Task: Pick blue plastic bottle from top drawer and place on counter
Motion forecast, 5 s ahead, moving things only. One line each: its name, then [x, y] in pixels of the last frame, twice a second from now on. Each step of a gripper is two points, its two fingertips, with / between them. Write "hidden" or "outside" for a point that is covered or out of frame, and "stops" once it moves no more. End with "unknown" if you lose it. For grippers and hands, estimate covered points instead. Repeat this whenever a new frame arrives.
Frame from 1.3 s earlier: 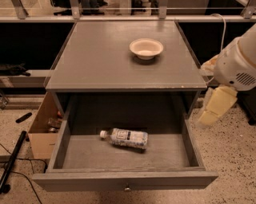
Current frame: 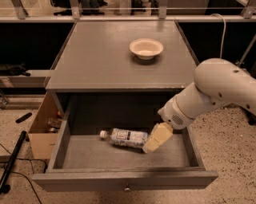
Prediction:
robot gripper with yellow fingers: [146, 151]/[158, 113] [136, 154]/[149, 117] [131, 156]/[144, 120] [129, 157]/[142, 122] [127, 156]/[139, 121] [123, 153]/[134, 120] [124, 155]/[135, 122] [126, 156]/[136, 127] [126, 152]/[135, 131] [127, 149]/[134, 134] [127, 149]/[134, 134]

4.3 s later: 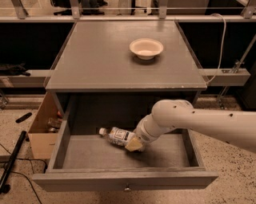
plastic tea bottle with blue label: [124, 138] [124, 139] [124, 139] [127, 140] [135, 129] [142, 116] [141, 112] [138, 96] [137, 71] [130, 57] [126, 55]
robot gripper with yellow fingers: [127, 149]/[134, 134] [127, 149]/[134, 134] [127, 149]/[134, 134] [132, 153]/[139, 133] [143, 144]/[149, 120] [151, 133]/[157, 105] [150, 129]/[157, 101] [148, 111]/[153, 84] [147, 82]/[148, 62] [139, 67]/[139, 49] [134, 64]/[134, 46]

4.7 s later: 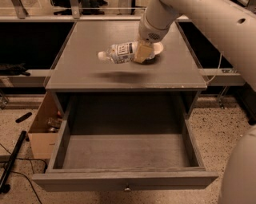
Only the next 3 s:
plastic tea bottle with blue label: [128, 53] [125, 56] [124, 59] [125, 63] [126, 66] stops
robot gripper with yellow fingers: [136, 61]/[136, 44] [133, 65]/[133, 47] [133, 69]/[133, 50] [134, 72]/[134, 53] [135, 75]/[136, 57] stops

